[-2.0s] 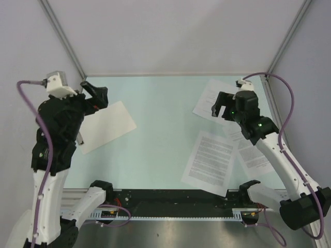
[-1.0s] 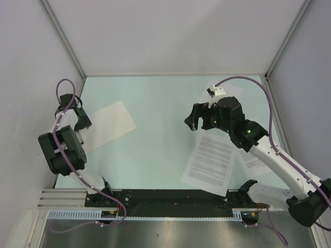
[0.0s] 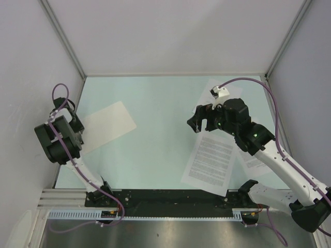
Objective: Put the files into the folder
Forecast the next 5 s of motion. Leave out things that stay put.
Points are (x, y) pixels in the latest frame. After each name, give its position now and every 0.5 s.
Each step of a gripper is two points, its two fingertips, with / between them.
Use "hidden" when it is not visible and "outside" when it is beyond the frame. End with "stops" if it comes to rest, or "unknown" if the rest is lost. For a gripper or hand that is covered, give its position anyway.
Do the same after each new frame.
cream clipboard folder: (103, 127) (106, 126) (136, 130) (154, 134) (158, 139) stops
robot's left gripper: (75, 136)/(81, 133) (80, 135)/(83, 134) (110, 133)/(112, 132) (126, 141)/(132, 138) (131, 135)/(141, 132) (200, 145)/(207, 148) (197, 154)/(205, 155) (197, 153)/(204, 154) stops
robot's right gripper: (188, 122)/(204, 116) (188, 122)/(204, 117) (178, 122)/(194, 119) (157, 136)/(170, 133) (163, 132)/(178, 130) (215, 148)/(233, 153) (222, 159)/(239, 168) (217, 160)/(233, 170) (208, 156)/(222, 164) (205, 146)/(217, 151) (208, 148)/(219, 152)

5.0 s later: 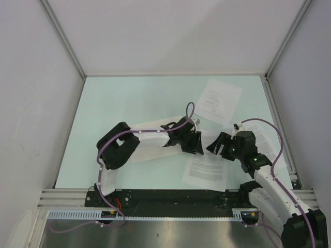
densely printed paper sheet: (208, 160) (206, 151) (187, 119) (173, 115) (177, 129) (178, 129) (176, 130) (172, 132) (167, 134) stops
robot's left gripper: (195, 153)/(202, 153) (189, 146)/(200, 148) (129, 120)/(141, 116) (122, 146)/(133, 143) (124, 143)/(133, 140) (124, 137)/(136, 135) (128, 139)/(135, 138) (132, 146)/(136, 144) (135, 147)/(138, 145) (137, 149)/(140, 146) (138, 150)/(141, 147)
robot's right gripper: (208, 148)/(219, 152) (217, 143)/(217, 143) (179, 107)/(179, 107) (186, 106)/(186, 106) (191, 125)/(191, 125) (193, 130)/(193, 130) (190, 132)/(190, 132) (187, 129)/(187, 129) (181, 136)/(181, 136) (180, 136)/(180, 136) (177, 139)/(177, 139)

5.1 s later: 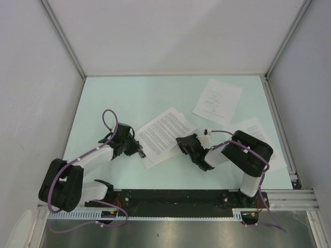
robot's left gripper: (138, 150)/(141, 147) (139, 151)/(141, 148) (139, 151)/(141, 148) (139, 151)/(142, 148) (139, 151)/(142, 148) (139, 151)/(142, 148) (139, 151)/(142, 148) (139, 151)/(142, 148) (135, 153)/(143, 144) (136, 138)/(149, 134) (184, 121)/(195, 120)
robot's right gripper: (178, 139)/(178, 139) (178, 142)/(178, 142) (179, 141)/(179, 141) (177, 140)/(177, 140) (176, 139)/(176, 139) (173, 137)/(177, 141) (172, 136)/(179, 143) (174, 139)/(184, 148) (186, 141)/(201, 147) (219, 123)/(234, 132) (225, 109)/(237, 118)

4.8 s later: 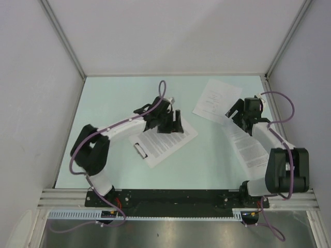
sparsely printed paper sheet: (218, 101) (218, 101) (218, 101) (219, 102) (220, 102) (221, 105) (221, 107) (220, 110) (218, 112) (215, 113) (205, 115)
robot's left gripper: (171, 132)/(182, 132) (193, 113)/(205, 108) (191, 113)/(198, 107) (195, 113)/(198, 110) (200, 110)/(200, 110) (200, 107)/(200, 107) (200, 107)/(200, 107) (197, 106)/(197, 106) (195, 110)/(195, 110) (191, 111)/(191, 111) (163, 111)/(176, 105)
robot's right gripper: (227, 114)/(239, 124) (222, 105)/(232, 114) (229, 103)/(238, 113) (227, 104)/(236, 114) (225, 108)/(234, 119) (228, 114)/(236, 126) (225, 120)/(229, 131) (226, 117)/(228, 126) (225, 118)/(226, 123) (223, 121)/(223, 121) (214, 117)/(214, 117)

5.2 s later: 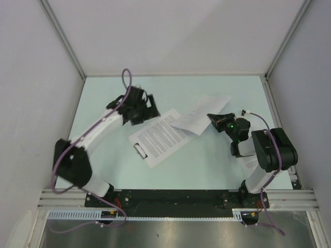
sparsely printed paper sheet: (201, 115) (186, 121) (185, 127) (180, 131) (179, 129) (178, 129) (178, 129) (178, 129) (173, 129) (170, 131) (170, 132)
robot's left gripper: (144, 121)/(159, 115) (135, 150)/(149, 141) (137, 154)/(147, 144) (137, 153)/(148, 143) (136, 155)/(145, 146) (137, 152)/(144, 145) (137, 152)/(143, 148) (138, 152)/(141, 149) (138, 152)/(142, 149) (139, 151)/(142, 148) (143, 150)/(146, 147)
robot's right gripper: (209, 114)/(209, 114) (193, 123)/(193, 123) (192, 133)/(194, 134) (189, 139)/(189, 139) (187, 136)/(187, 136) (186, 135)/(186, 135) (186, 136)/(186, 136) (186, 136)/(186, 136) (179, 135)/(179, 135) (176, 141)/(176, 141) (177, 141)/(177, 141)

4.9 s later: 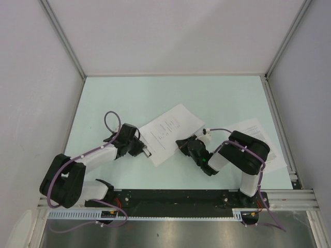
sparsely printed paper sheet: (170, 132) (170, 132) (171, 131) (175, 128) (179, 126) (179, 127) (179, 127) (177, 129) (176, 130) stops
robot's left gripper: (142, 150)/(145, 147) (143, 150)/(146, 147) (144, 150)/(144, 150) (136, 155)/(145, 146) (141, 148)/(151, 141) (144, 147)/(150, 143) (145, 147)/(150, 144) (146, 146)/(150, 144) (149, 146)/(152, 144) stops
robot's right gripper: (177, 141)/(177, 141) (176, 141)/(176, 141) (176, 143)/(176, 143) (183, 132)/(183, 132) (184, 134)/(184, 134) (185, 134)/(185, 134) (185, 136)/(185, 136) (184, 137)/(184, 137) (182, 140)/(182, 140) (182, 139)/(182, 139) (180, 141)/(180, 141)

